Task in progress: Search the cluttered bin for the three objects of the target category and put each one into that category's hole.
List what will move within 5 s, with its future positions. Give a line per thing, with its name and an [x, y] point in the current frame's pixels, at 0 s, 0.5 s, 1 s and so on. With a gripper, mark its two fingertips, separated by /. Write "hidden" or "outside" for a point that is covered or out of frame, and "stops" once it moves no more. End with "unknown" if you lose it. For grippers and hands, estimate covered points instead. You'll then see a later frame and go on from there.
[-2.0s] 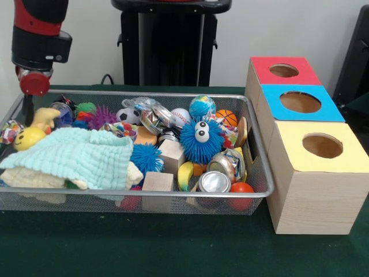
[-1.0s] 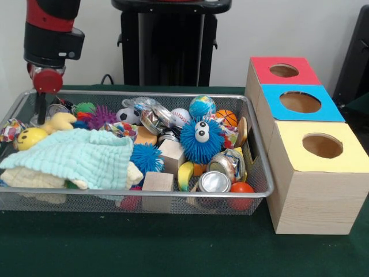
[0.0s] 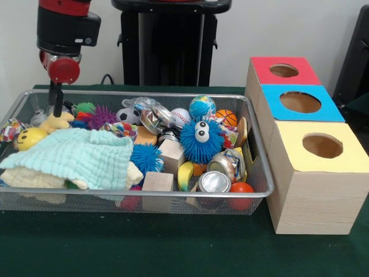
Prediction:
yellow plush duck: [56, 123] [55, 122] [54, 123] [57, 123] [61, 125] [66, 129] [65, 129] [65, 129] [68, 125] [72, 118] [83, 108]
mint green cloth: [75, 158] [75, 158] [75, 158] [75, 158] [77, 159] [78, 160] [79, 159] [79, 159] [80, 158] [81, 158] [85, 155]
yellow smiley ball: [32, 141] [33, 141] [33, 141] [36, 142] [37, 142] [37, 140] [38, 141] stops
gripper: [54, 113]/[49, 104] [41, 120]/[39, 111] [39, 125]/[37, 116] [48, 124]/[45, 115] [72, 131]/[67, 123] [75, 142]/[71, 135] [74, 147]/[69, 140] [74, 144]/[74, 144] [73, 144]/[72, 143] [78, 134]/[78, 133] [90, 121]/[90, 121]

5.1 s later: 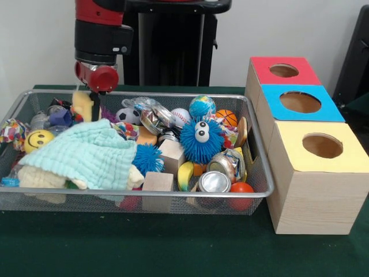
yellow plush duck: [85, 107] [88, 100] [97, 91] [114, 81] [127, 76] [143, 65] [175, 51] [209, 43] [234, 39] [246, 41] [257, 44]
gripper: [91, 119]/[90, 119] [93, 112]/[92, 111] [103, 102]/[102, 101] [120, 92]/[119, 92] [131, 88]/[130, 87] [150, 75]/[150, 75] [188, 60]/[188, 59] [223, 52]/[223, 52] [241, 49]/[241, 49] [251, 53]/[251, 53] [262, 55]/[262, 55]

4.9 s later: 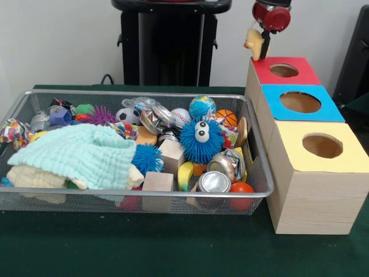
yellow plush duck: [256, 44] [260, 45] [261, 45] [261, 44] [262, 44] [262, 44] [262, 45] [268, 50] [283, 57] [294, 60] [298, 71]
gripper: [261, 55]/[260, 55] [264, 56]/[264, 56] [264, 56]/[264, 56] [264, 57]/[264, 56] [264, 57]/[264, 56] [264, 57]/[264, 56] [265, 57]/[264, 56] [272, 64]/[272, 64] [287, 70]/[287, 70] [299, 71]/[298, 71] [300, 85]/[300, 85]

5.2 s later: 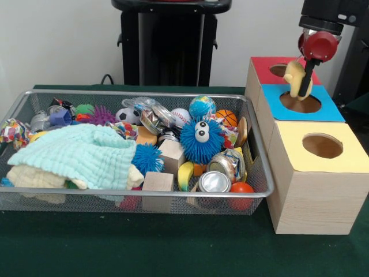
yellow plush duck: [298, 79] [298, 78] [309, 67] [317, 58] [299, 64] [287, 68] [287, 69] [289, 69] [290, 69] [296, 65] [296, 55]
gripper: [300, 91]/[300, 91] [301, 90]/[300, 90] [312, 77]/[312, 76] [320, 70]/[319, 70] [304, 76]/[304, 75] [289, 82]/[288, 81] [291, 81]/[291, 81] [292, 81]/[292, 81] [293, 81]/[293, 81] [300, 77]/[300, 77] [301, 65]/[301, 65]

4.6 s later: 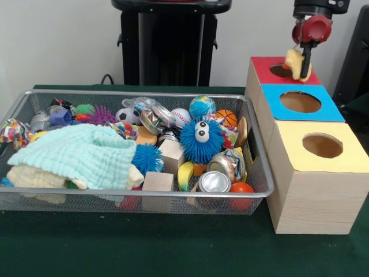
yellow plush duck: [298, 64] [296, 53] [282, 46] [275, 33] [277, 29] [277, 26] [268, 36] [264, 43] [271, 46] [285, 51] [286, 63]
gripper: [301, 74]/[301, 74] [299, 63]/[299, 63] [283, 55]/[283, 55] [278, 41]/[278, 40] [280, 38]/[280, 38] [280, 38]/[280, 37] [273, 42]/[273, 42] [263, 57]/[263, 57] [274, 57]/[274, 57] [290, 62]/[290, 62] [289, 75]/[288, 75]

